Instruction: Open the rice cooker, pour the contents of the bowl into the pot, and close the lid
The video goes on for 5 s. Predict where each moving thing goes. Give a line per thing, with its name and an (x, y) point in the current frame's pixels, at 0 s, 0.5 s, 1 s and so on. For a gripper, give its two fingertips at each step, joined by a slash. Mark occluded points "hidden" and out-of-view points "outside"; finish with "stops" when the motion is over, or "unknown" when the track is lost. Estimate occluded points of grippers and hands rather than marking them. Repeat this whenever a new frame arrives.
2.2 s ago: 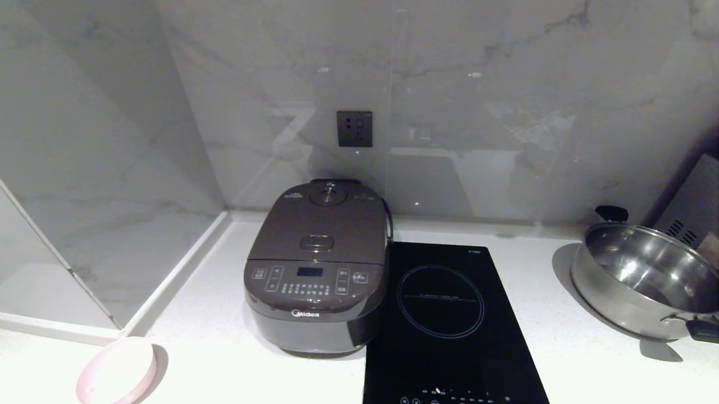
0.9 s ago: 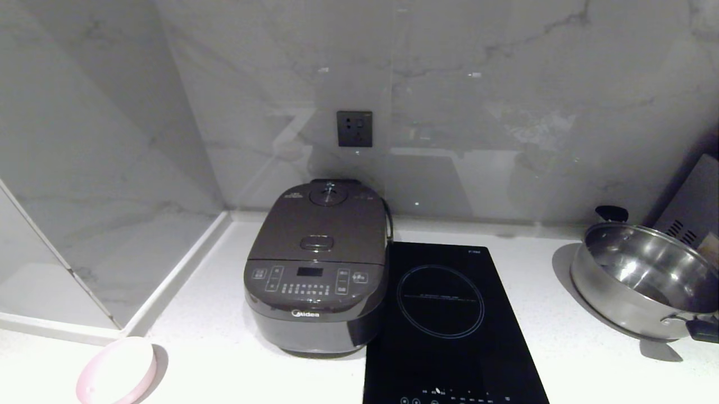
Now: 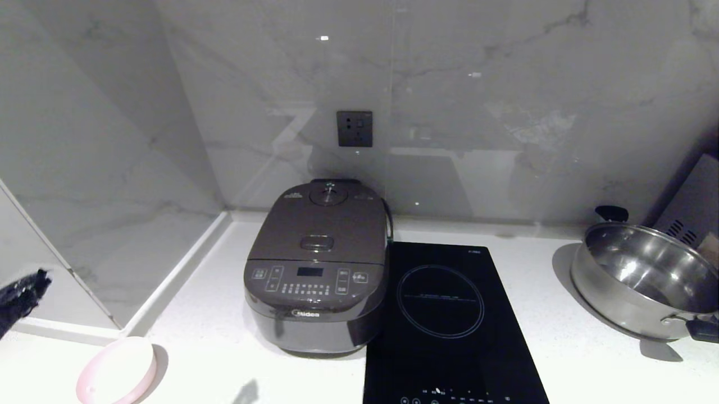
rice cooker lid: (321, 221) (321, 221) (321, 221) (321, 221) (321, 221) (321, 221) (321, 221) (321, 221) (321, 214) (320, 183) (318, 153)
black robot gripper: (44, 272)/(49, 279) (206, 159)/(209, 166) (293, 158)/(297, 163) (306, 187)/(310, 191) (319, 214)/(322, 218) (325, 236)/(327, 240) (329, 240)/(331, 244) (329, 238)/(331, 243) (325, 219)/(327, 224) (292, 172)/(295, 177) (253, 138)/(257, 143)

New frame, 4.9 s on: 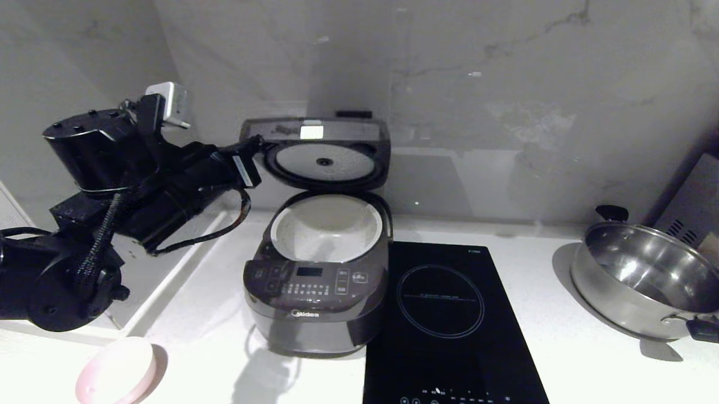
rice cooker lid: (318, 154) (318, 150) (318, 150) (318, 150) (318, 150) (318, 150) (356, 151) (429, 153) (515, 160) (549, 163) (549, 163)
pink bowl: (117, 374) (117, 374) (117, 374) (117, 374) (117, 374) (117, 374) (154, 358) (224, 328) (289, 309) (315, 302) (315, 302)
black robot gripper: (258, 137)/(262, 143) (221, 148)/(224, 154) (178, 221)/(182, 228) (138, 312)/(141, 319) (110, 342)/(113, 349) (97, 352)/(100, 358) (91, 353)/(94, 360) (90, 352)/(93, 360) (90, 352)/(93, 360) (76, 347)/(79, 354) (62, 342)/(65, 348)

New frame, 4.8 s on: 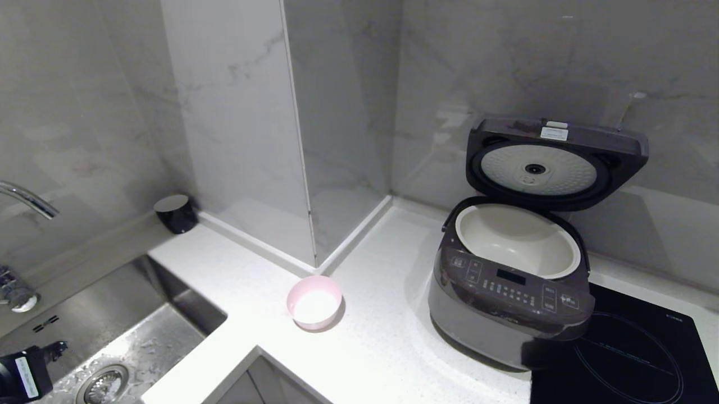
black robot gripper: (62, 342)/(65, 348) outside outside outside outside outside (1, 276)/(6, 283) (3, 272)/(8, 281) stops

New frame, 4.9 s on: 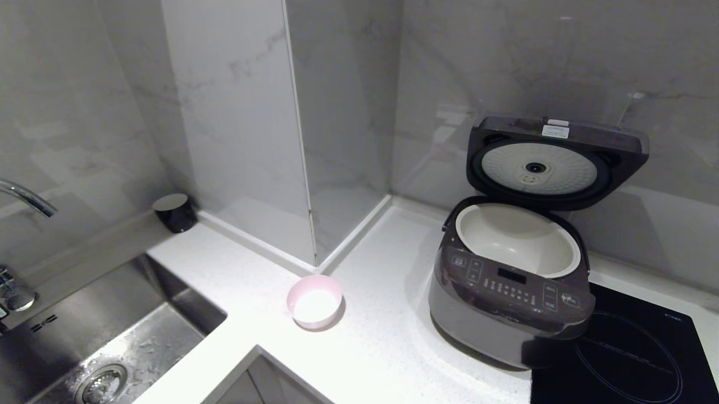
black robot gripper: (1, 270)/(6, 279) (2, 270)/(6, 278) (3, 269)/(7, 277) (4, 268)/(9, 276) (5, 267)/(10, 275) (7, 268)/(11, 276) (7, 268)/(11, 276) (7, 268)/(11, 276) (8, 274)/(15, 282) (12, 284)/(20, 292) (43, 308)/(47, 313)

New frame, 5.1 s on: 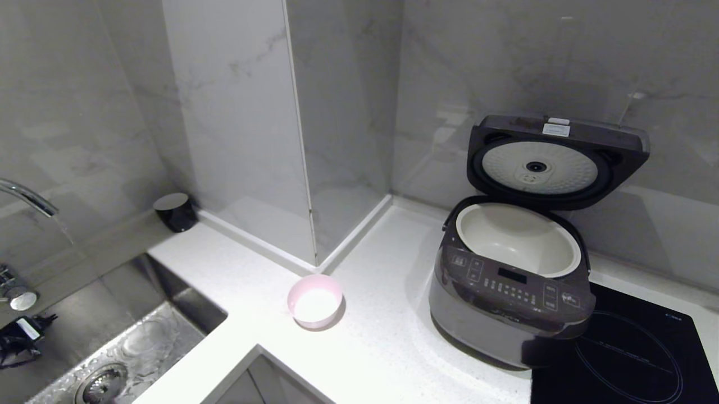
pink bowl: (315, 302) (315, 302) (315, 302) (315, 302) (315, 302) (312, 303) (307, 305) (303, 307) (271, 304) (233, 300) (185, 309)
black robot gripper: (53, 314)/(56, 319) (134, 312)/(137, 317) (228, 277)/(233, 282) (287, 268)/(294, 272) (300, 282)/(308, 286) (298, 293)/(305, 297) (291, 300)/(297, 304) (283, 307)/(289, 312) (251, 305)/(256, 310) (213, 301)/(217, 306) (162, 311)/(167, 315)

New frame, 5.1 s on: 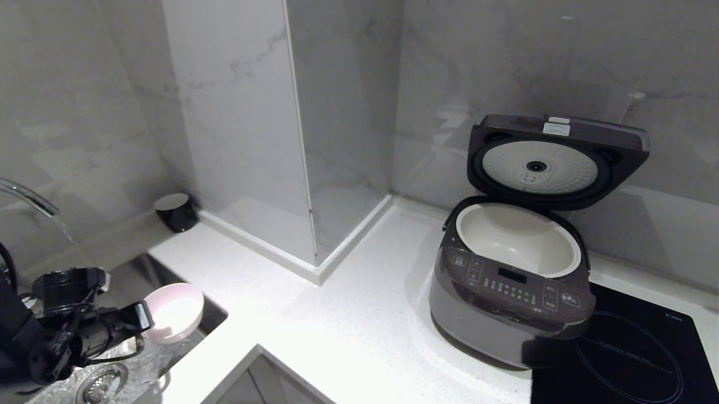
pink bowl: (171, 313) (125, 321) (111, 316) (102, 311) (92, 306) (90, 299) (90, 292) stops
black robot gripper: (147, 315)/(152, 320) (102, 324)/(107, 328) (90, 319)/(94, 323) (81, 313)/(86, 317) (73, 307)/(78, 311) (71, 298)/(76, 302) (72, 291)/(76, 296) (71, 289)/(75, 294) stops

